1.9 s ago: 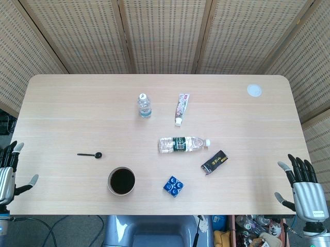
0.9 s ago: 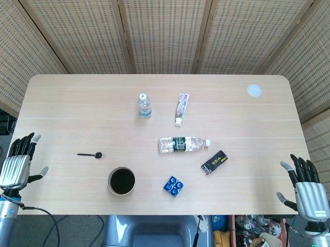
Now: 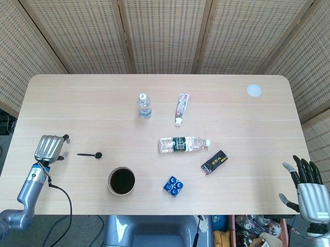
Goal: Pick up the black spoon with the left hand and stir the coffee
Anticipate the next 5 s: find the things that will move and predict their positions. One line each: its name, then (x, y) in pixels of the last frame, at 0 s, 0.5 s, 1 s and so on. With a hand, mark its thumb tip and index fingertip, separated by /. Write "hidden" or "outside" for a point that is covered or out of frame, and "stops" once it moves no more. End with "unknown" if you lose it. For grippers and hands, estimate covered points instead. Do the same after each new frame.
black spoon: (90, 155) (90, 155) (90, 155) (91, 155) (91, 153) (90, 155) (90, 157) (89, 155) (91, 150) (99, 156) (112, 168)
left robot hand: (67, 153)/(69, 142) (76, 155)/(77, 147) (79, 155)/(81, 149) (81, 155)/(83, 151) (82, 155)/(84, 151) (82, 155)/(83, 152) (82, 157)/(83, 153) (81, 155)/(82, 152) (80, 150)/(82, 146) (91, 153)/(94, 149) (109, 163)/(112, 160)
right robot hand: (280, 194)/(284, 163) (282, 196)/(286, 164) (284, 196)/(288, 165) (285, 197)/(289, 166) (286, 197)/(291, 166) stops

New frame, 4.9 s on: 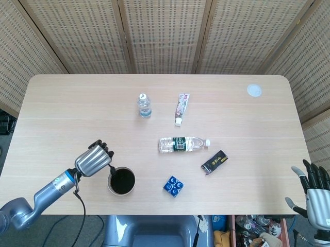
black spoon: (111, 167) (117, 172) hidden hidden (123, 175) hidden hidden hidden hidden hidden hidden
left robot hand: (107, 163)/(111, 159) (115, 167)/(119, 166) (122, 172)/(125, 171) (129, 168)/(133, 167) (124, 166)/(127, 166) (129, 168)/(132, 167) (131, 169)/(134, 168) (127, 169)/(130, 168) (128, 176)/(132, 175) (133, 171)/(136, 171) (129, 168)/(132, 167)
right robot hand: (286, 198)/(292, 167) (288, 199)/(294, 168) (291, 201)/(299, 170) (293, 201)/(301, 170) (292, 201)/(299, 170) (293, 201)/(301, 171) stops

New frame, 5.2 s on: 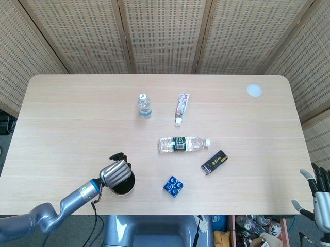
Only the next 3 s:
black spoon: hidden hidden (125, 175) (122, 170) (120, 169) (120, 171) (121, 172)
left robot hand: (126, 168)/(129, 167) (124, 172)/(128, 172) (123, 171)/(127, 170) (120, 165)/(125, 164) (107, 167)/(118, 151) (75, 180)/(81, 147) (61, 187)/(57, 152)
right robot hand: (293, 200)/(301, 170) (293, 201)/(300, 170) (292, 201)/(300, 170) (292, 200)/(300, 169) (291, 199)/(298, 168) (285, 197)/(291, 166) (281, 196)/(286, 165)

